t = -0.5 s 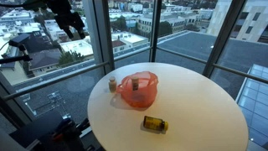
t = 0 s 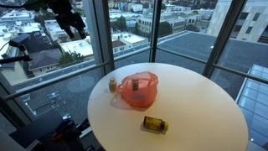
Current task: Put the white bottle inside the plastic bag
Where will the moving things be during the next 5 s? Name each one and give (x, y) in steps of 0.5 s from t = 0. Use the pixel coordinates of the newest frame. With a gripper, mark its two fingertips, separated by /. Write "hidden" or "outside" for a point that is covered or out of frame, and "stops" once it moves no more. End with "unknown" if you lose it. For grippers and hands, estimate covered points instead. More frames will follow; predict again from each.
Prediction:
small white bottle: (112, 85) (112, 85) (112, 85) (112, 85) (112, 85) (112, 85) (112, 85) (112, 85) (112, 85) (114, 81) (117, 75)
gripper: (84, 39)/(73, 39) (97, 38)/(88, 36) (109, 51)/(100, 46) (113, 62)/(105, 56) (112, 68)/(105, 63) (112, 69)/(105, 63) (114, 76)/(107, 71) (115, 82)/(109, 76) (114, 83)/(109, 79) (114, 81)/(111, 78) (117, 74)/(114, 71)

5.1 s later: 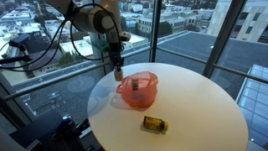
small white bottle: (118, 74) (127, 69) (132, 69) (133, 78) (127, 84) (121, 90) (125, 91) (128, 91) stops
gripper: (119, 71)/(116, 68) (128, 61)/(124, 58) (135, 64)/(132, 61) (134, 73)/(131, 70) (128, 81)/(125, 77) (122, 87)/(119, 83) (126, 89)/(123, 85) (130, 89)/(127, 85) (129, 91)/(127, 87) (131, 90)/(125, 82) (126, 82)/(119, 75)

